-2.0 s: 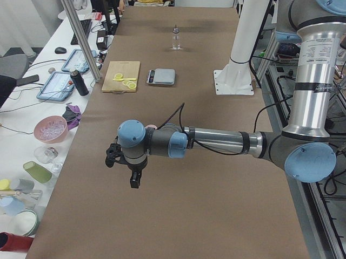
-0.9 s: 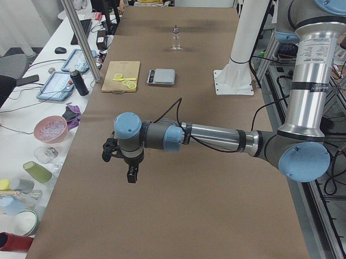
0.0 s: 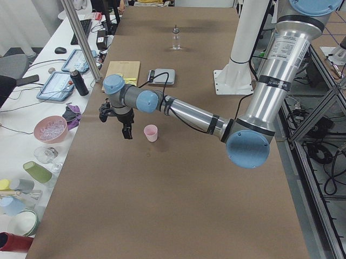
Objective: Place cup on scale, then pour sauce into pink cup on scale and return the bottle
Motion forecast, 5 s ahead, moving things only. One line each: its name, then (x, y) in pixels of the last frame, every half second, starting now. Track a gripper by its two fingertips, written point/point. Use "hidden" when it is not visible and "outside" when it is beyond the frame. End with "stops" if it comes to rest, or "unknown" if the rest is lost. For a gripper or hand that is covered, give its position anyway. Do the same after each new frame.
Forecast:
pink plastic cup: (151, 133) (151, 133) (151, 133) (151, 133) (151, 133) (151, 133) (151, 133) (152, 132) (153, 128) (150, 114) (148, 100)
robot's left gripper: (131, 138)/(133, 124) (136, 138)/(138, 125) (137, 141)/(138, 128) (146, 144)/(146, 130) (150, 142)/(150, 129) (153, 141)/(153, 130) (154, 140)/(154, 132) (154, 137)/(154, 132) (153, 134)/(153, 134) (151, 123)/(151, 122) (149, 105)/(149, 104)
robot's right gripper: outside outside outside outside outside outside outside (184, 3)/(181, 0) (188, 9)/(183, 7) (189, 15)/(181, 14) (184, 23)/(176, 22)

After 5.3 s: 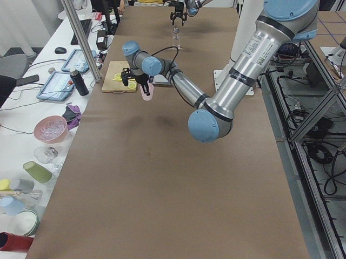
pink plastic cup: (147, 92) (151, 82) (155, 72) (158, 65) (160, 64) (162, 64) (162, 65) (162, 66) stops
clear glass sauce bottle: (176, 39) (176, 39) (176, 39) (176, 39) (176, 39) (176, 39) (176, 39) (175, 39) (172, 38) (169, 36) (166, 36)
robot's left gripper: (149, 96)/(148, 95) (148, 82)/(148, 81) (153, 71)/(153, 71) (162, 67)/(162, 67) (165, 65)/(165, 65) (166, 65)/(165, 65) (165, 67)/(165, 67) (165, 69)/(165, 68) (166, 69)/(166, 68) (167, 68)/(163, 61) (164, 72)/(160, 64)
robot's right gripper: (182, 26)/(174, 25) (180, 30)/(171, 30) (180, 38)/(171, 38) (181, 39)/(172, 39) (183, 39)/(174, 40) (183, 40)/(173, 40) (182, 40)/(173, 41) (180, 41)/(174, 41) (179, 41)/(172, 42) (175, 41)/(169, 42) (170, 39)/(163, 39)

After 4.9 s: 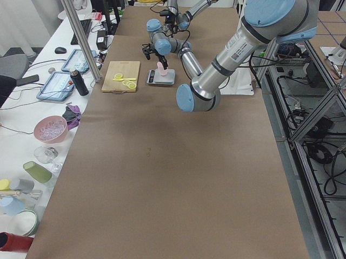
clear glass sauce bottle: (167, 36) (163, 36) (162, 38) (164, 40) (167, 43) (168, 44) (168, 45) (168, 45) (166, 46) stops
robot's left gripper: (165, 70)/(161, 63) (158, 78)/(155, 69) (153, 87)/(151, 76) (149, 99)/(148, 87) (147, 111)/(147, 99) (147, 126)/(148, 112) (147, 138)/(150, 123) (151, 149)/(155, 134) (154, 165)/(158, 148) (152, 180)/(157, 161) (150, 193)/(156, 174)
robot's right gripper: (171, 39)/(164, 40) (166, 41)/(159, 41) (165, 44)/(157, 43) (168, 46)/(161, 44) (171, 47)/(164, 44) (171, 47)/(164, 43) (171, 49)/(165, 45) (171, 51)/(165, 46) stops

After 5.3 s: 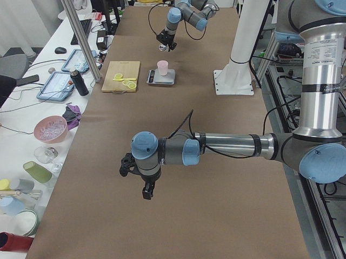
robot's right gripper: (169, 51)/(163, 46) (167, 52)/(161, 46) (166, 53)/(160, 47) (165, 51)/(159, 46) (163, 51)/(157, 45) (162, 50)/(155, 44) (163, 50)/(156, 44) (167, 51)/(160, 46) stops

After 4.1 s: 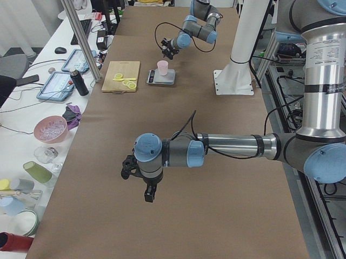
clear glass sauce bottle: (168, 50) (168, 50) (168, 50) (168, 49) (167, 46) (166, 44) (166, 41) (165, 38) (163, 34) (163, 32) (165, 31)
robot's right gripper: (169, 51)/(163, 45) (169, 50)/(163, 45) (169, 49)/(163, 44) (169, 50)/(163, 44) (170, 53)/(164, 48) (170, 51)/(164, 45) (170, 46)/(163, 42) (169, 42)/(162, 39) (166, 38)/(159, 35) (164, 34)/(157, 32) (167, 32)/(160, 30)

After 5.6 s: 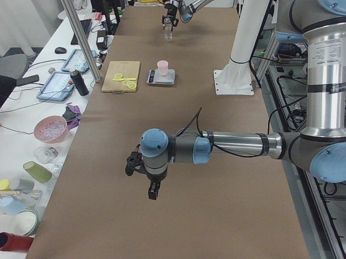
robot's right gripper: (172, 31)/(165, 30) (175, 31)/(168, 30) (176, 31)/(170, 30) (177, 32)/(171, 31) (177, 32)/(171, 31) (177, 32)/(171, 31) (177, 32)/(171, 31) (177, 32)/(171, 31) (179, 31)/(170, 30) stops

